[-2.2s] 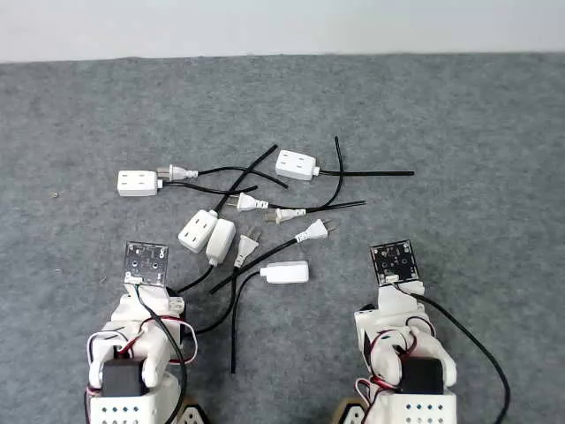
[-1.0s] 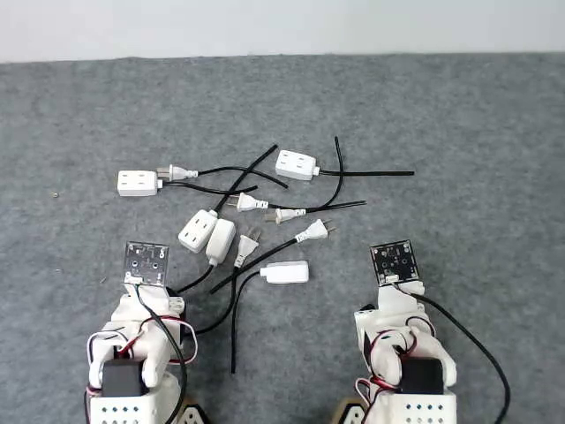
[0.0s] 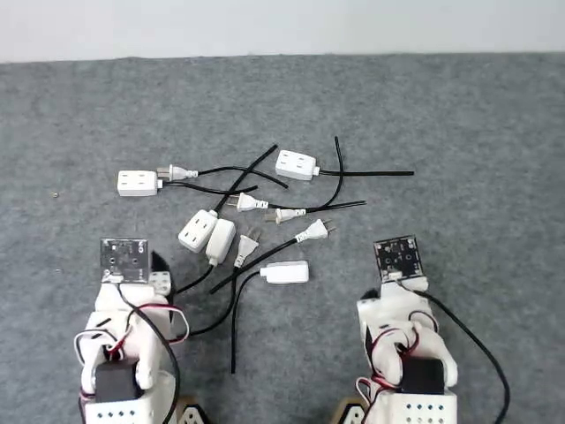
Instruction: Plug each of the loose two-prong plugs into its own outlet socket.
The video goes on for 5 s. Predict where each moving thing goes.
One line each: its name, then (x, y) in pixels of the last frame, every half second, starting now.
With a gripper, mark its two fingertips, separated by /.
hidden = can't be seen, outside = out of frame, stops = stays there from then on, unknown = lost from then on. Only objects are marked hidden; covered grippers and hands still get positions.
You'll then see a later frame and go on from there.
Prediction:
white outlet socket with black cord: (205, 222) (205, 222) (205, 222) (203, 222) (198, 234) (191, 249) (185, 265) (180, 274) stops
left gripper: (132, 255)/(154, 252) (130, 230)/(157, 227) (155, 224)/(194, 228) (179, 224)/(209, 234) (181, 237)/(208, 245) (177, 254)/(205, 258) (173, 272)/(201, 273) (169, 288)/(202, 295) (169, 288)/(207, 300) (169, 286)/(205, 297) (169, 286)/(202, 296)
right gripper: (391, 286)/(373, 290) (403, 258)/(382, 260) (405, 267)/(378, 272) (405, 270)/(378, 276) (405, 270)/(378, 276) (406, 269)/(378, 275) (406, 269)/(379, 275) (406, 269)/(379, 275) (404, 267)/(376, 271) (386, 260)/(362, 264) (352, 249)/(339, 263)

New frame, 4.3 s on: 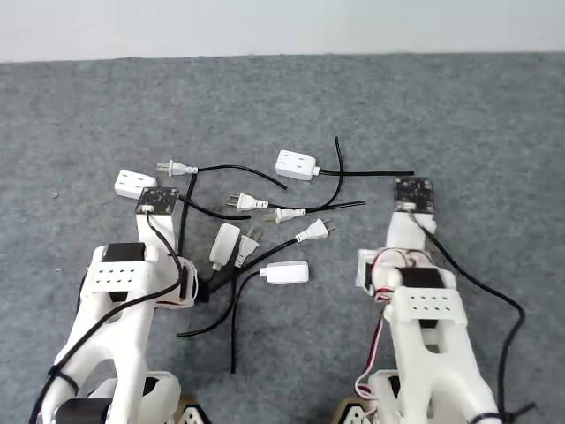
white two-prong plug with black cord: (292, 242) (292, 242) (292, 242) (292, 242) (292, 242) (290, 232) (292, 225) (328, 212) (357, 225) (349, 225) (320, 226)
left gripper: (169, 286)/(207, 297) (169, 286)/(203, 296) (168, 286)/(200, 296) (168, 286)/(198, 296) (168, 286)/(198, 296) (168, 286)/(198, 296) (168, 286)/(199, 296) (172, 286)/(205, 293) (178, 284)/(221, 286) (168, 284)/(224, 284) (144, 280)/(185, 275)
right gripper: (400, 264)/(371, 265) (366, 253)/(348, 263) (332, 243)/(325, 262) (305, 234)/(307, 261) (302, 229)/(306, 253) (305, 223)/(309, 240) (314, 222)/(312, 235) (352, 228)/(341, 236) (373, 246)/(359, 252) (365, 246)/(352, 252) (329, 247)/(317, 254)

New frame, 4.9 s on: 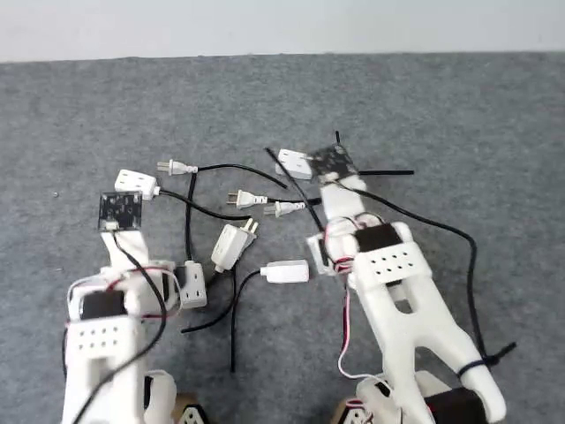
white two-prong plug with black cord: (320, 226) hidden hidden hidden (209, 238) (196, 242) (194, 243) hidden (192, 244) (191, 248) (190, 252)
left gripper: (141, 281)/(184, 274) (157, 278)/(192, 278) (172, 274)/(200, 282) (142, 269)/(166, 273) (83, 270)/(106, 262) (70, 285)/(100, 273) stops
right gripper: (337, 246)/(325, 253) (298, 250)/(287, 258) (258, 255)/(248, 264) (234, 255)/(223, 264) (222, 252)/(210, 259) (208, 259)/(196, 266) (205, 262)/(193, 269) (208, 263)/(195, 270) (206, 264)/(194, 273) (206, 268)/(195, 278) (206, 270)/(196, 281)

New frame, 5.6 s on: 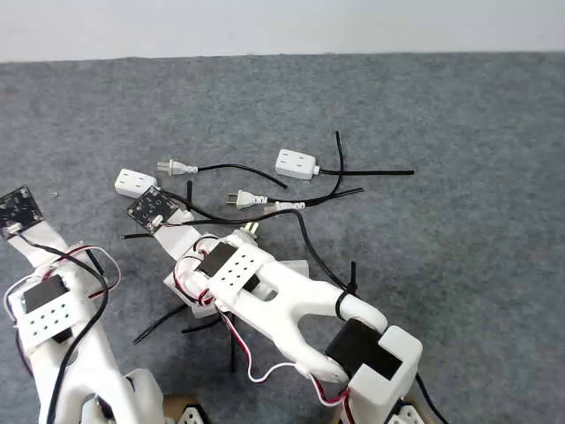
white outlet socket with black cord: (199, 283) (199, 284) (197, 289) (199, 300) hidden hidden hidden hidden hidden hidden hidden
white outlet socket with black cord: (227, 261) (227, 261) (227, 261) (227, 261) (227, 261) (227, 261) (227, 261) (227, 261) (226, 262) (218, 269) (203, 279)
white two-prong plug with black cord: (186, 254) (184, 258) (175, 268) (173, 278) (306, 269) (472, 255) (554, 254) (559, 256) (562, 257) (563, 258) (535, 254)
left gripper: (71, 286)/(102, 272) (71, 285)/(101, 271) (71, 285)/(101, 271) (71, 285)/(101, 271) (91, 281)/(126, 269) (116, 275)/(158, 266) (152, 268)/(192, 267) (193, 249)/(232, 260) (215, 244)/(247, 260) (210, 254)/(234, 267) (191, 266)/(222, 272)
right gripper: (207, 273)/(198, 284) (206, 277)/(196, 288) (201, 285)/(191, 296) (201, 292)/(191, 303) (324, 286)/(313, 292) (478, 277)/(465, 277) (553, 282)/(540, 276) (555, 282)/(543, 276) (558, 284)/(546, 278) (560, 285)/(548, 279) (539, 279)/(525, 274)

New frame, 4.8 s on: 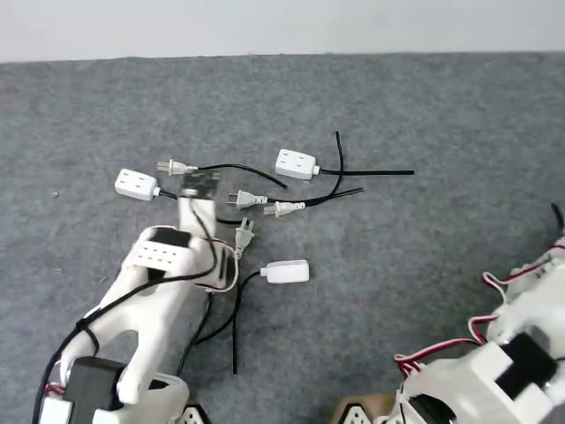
white outlet socket with black cord: (207, 278) (195, 280) (185, 282) stops
white outlet socket with black cord: (275, 277) (275, 277) (275, 277) (275, 277) (275, 277) (275, 277) (275, 277) (275, 277) hidden hidden (287, 299)
white two-prong plug with black cord: (561, 257) (496, 250) (444, 245) (444, 245) (444, 245) (444, 245) (444, 245) (444, 245) (444, 245) (444, 245) hidden
white two-prong plug with black cord: (237, 267) (237, 267) (237, 267) (237, 267) (237, 267) (237, 267) (237, 267) (237, 267) hidden hidden (349, 247)
left gripper: (196, 264)/(223, 270) (183, 269)/(220, 274) (170, 273)/(218, 275) (130, 275)/(182, 267) (87, 278)/(139, 259) (64, 277)/(111, 249) (60, 277)/(104, 250) (60, 276)/(103, 248) (61, 274)/(104, 245) (62, 271)/(106, 242) (64, 270)/(109, 241)
right gripper: (558, 284)/(546, 277) (509, 272)/(494, 268) (457, 251)/(434, 248) (359, 256)/(345, 266) (269, 277)/(269, 304) (241, 306)/(245, 333) (236, 327)/(242, 348) (242, 319)/(244, 331) (264, 268)/(259, 278) (286, 217)/(275, 224) (344, 193)/(332, 198)

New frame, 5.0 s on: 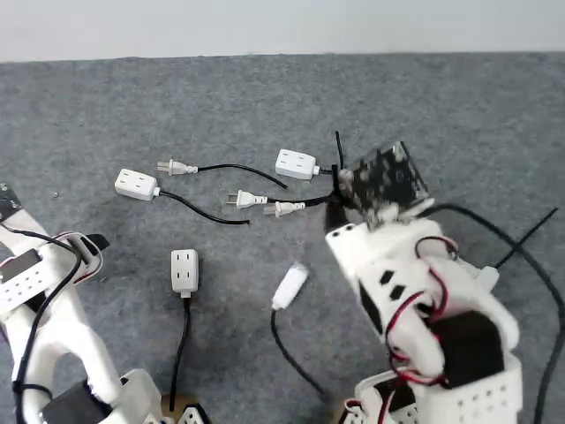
white two-prong plug with black cord: (349, 247) (377, 261) (368, 253) (364, 248) (366, 255) (367, 259) (368, 260) (368, 261) (367, 260) (336, 246) (264, 229)
left gripper: (64, 270)/(109, 241) (64, 270)/(109, 241) (66, 270)/(111, 242) (66, 270)/(111, 242) (66, 270)/(111, 242) (66, 270)/(111, 242) (66, 270)/(111, 242) (67, 271)/(113, 243) (73, 270)/(120, 244) (86, 268)/(129, 250) (106, 269)/(138, 267)
right gripper: (344, 193)/(332, 198) (383, 225)/(370, 229) (373, 233)/(360, 238) (371, 245)/(359, 251) (376, 254)/(362, 266) (380, 259)/(364, 275) (385, 264)/(368, 280) (386, 268)/(371, 283) (385, 269)/(372, 282) (355, 260)/(345, 271) (285, 247)/(274, 257)

